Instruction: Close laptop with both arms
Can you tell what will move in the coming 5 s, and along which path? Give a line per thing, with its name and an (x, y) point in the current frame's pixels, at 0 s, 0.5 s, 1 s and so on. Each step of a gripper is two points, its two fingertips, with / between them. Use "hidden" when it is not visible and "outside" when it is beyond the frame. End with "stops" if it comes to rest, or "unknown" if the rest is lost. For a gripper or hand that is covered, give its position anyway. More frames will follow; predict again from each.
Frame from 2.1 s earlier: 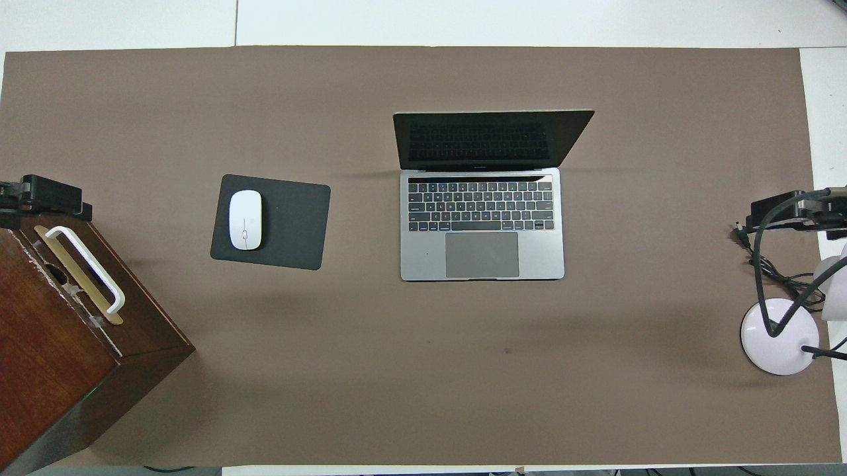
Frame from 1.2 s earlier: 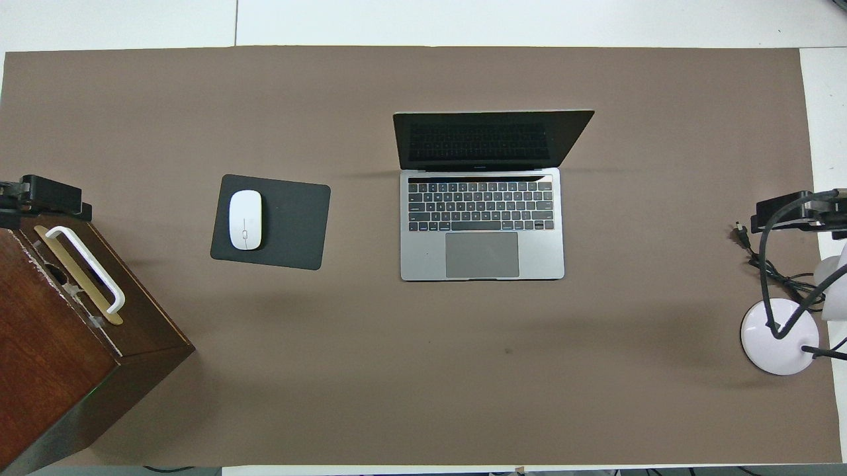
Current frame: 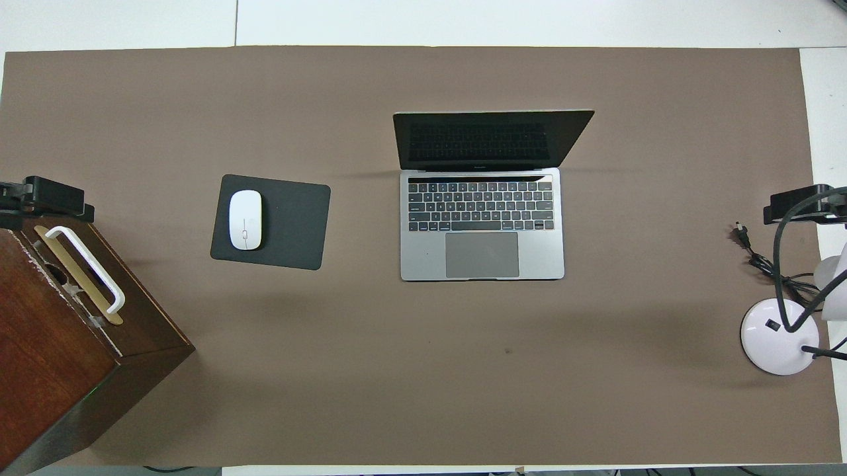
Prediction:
robot's left gripper: (85, 213)/(17, 221) (86, 213)/(18, 221) (76, 216)/(35, 221) (56, 219)/(56, 219) (73, 216)/(72, 216) (133, 217)/(132, 217) (208, 222)/(208, 222) (285, 238)/(285, 238) (348, 261)/(348, 261) (390, 272)/(390, 272) (410, 274)/(409, 274)
robot's right gripper: (845, 220)/(770, 216) (815, 196)/(768, 195) (773, 161)/(772, 161) (747, 83)/(747, 83) (632, 59)/(632, 59) (590, 67)/(589, 67) (560, 73)/(559, 73) (536, 74)/(536, 74) (508, 74)/(507, 74) (499, 75)/(499, 75) (497, 78)/(497, 78)

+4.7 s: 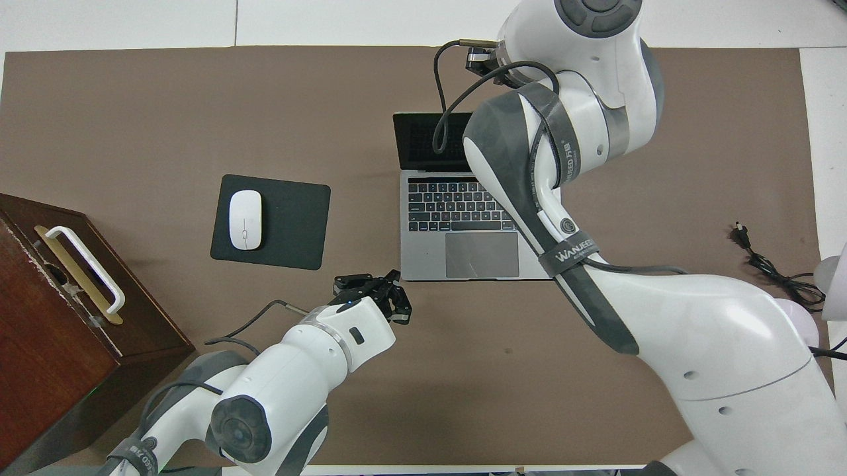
silver laptop: (487, 194) (487, 195) (487, 201) (487, 216) (487, 222) stops
robot's left gripper: (402, 274)/(402, 274) (412, 270)/(411, 270) (413, 251)/(413, 251) (400, 235)/(399, 235) (400, 238)/(400, 238) (401, 238)/(400, 238) (406, 241)/(406, 241) (406, 242)/(406, 241) stops
robot's right gripper: (498, 76)/(498, 76) (495, 86)/(494, 86) (486, 116)/(486, 116) (485, 161)/(485, 160) (474, 211)/(474, 211) (475, 230)/(474, 230) (475, 234)/(474, 234) (474, 239)/(473, 239) (474, 239)/(473, 239) (464, 233)/(464, 233) (513, 215)/(512, 215)

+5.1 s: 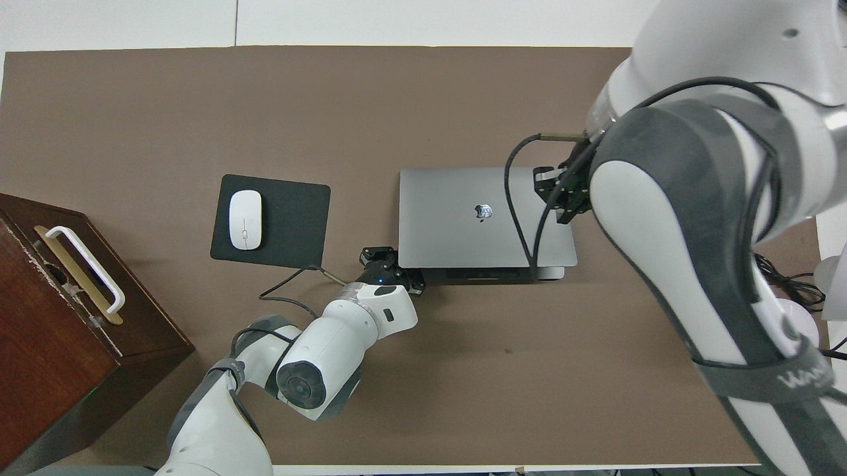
robot's left gripper: (411, 246)/(411, 245) (412, 246)/(411, 246) (412, 248)/(412, 247) (409, 257)/(408, 257) (404, 271)/(403, 271) (374, 308)/(374, 308) (315, 316)/(315, 316) (232, 301)/(232, 301) (144, 284)/(143, 284) (111, 279)/(64, 271) (77, 257)/(3, 256)
robot's right gripper: (552, 215)/(551, 215) (744, 201)/(743, 201) (814, 192)/(813, 192) (771, 231)/(753, 233) (777, 238)/(737, 234) (793, 243)/(722, 234) (793, 247)/(722, 236) (807, 254)/(735, 237) (808, 259)/(737, 241) stops

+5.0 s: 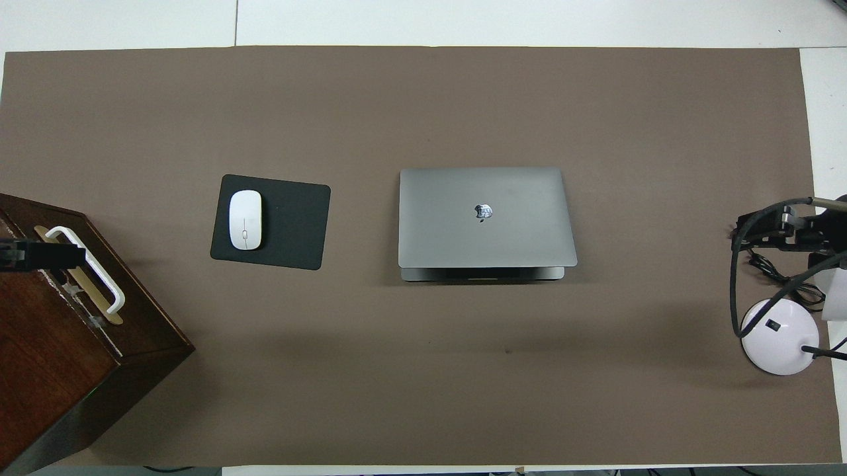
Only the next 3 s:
robot's left gripper: (76, 256)/(3, 255) (56, 233)/outside (73, 231)/outside stops

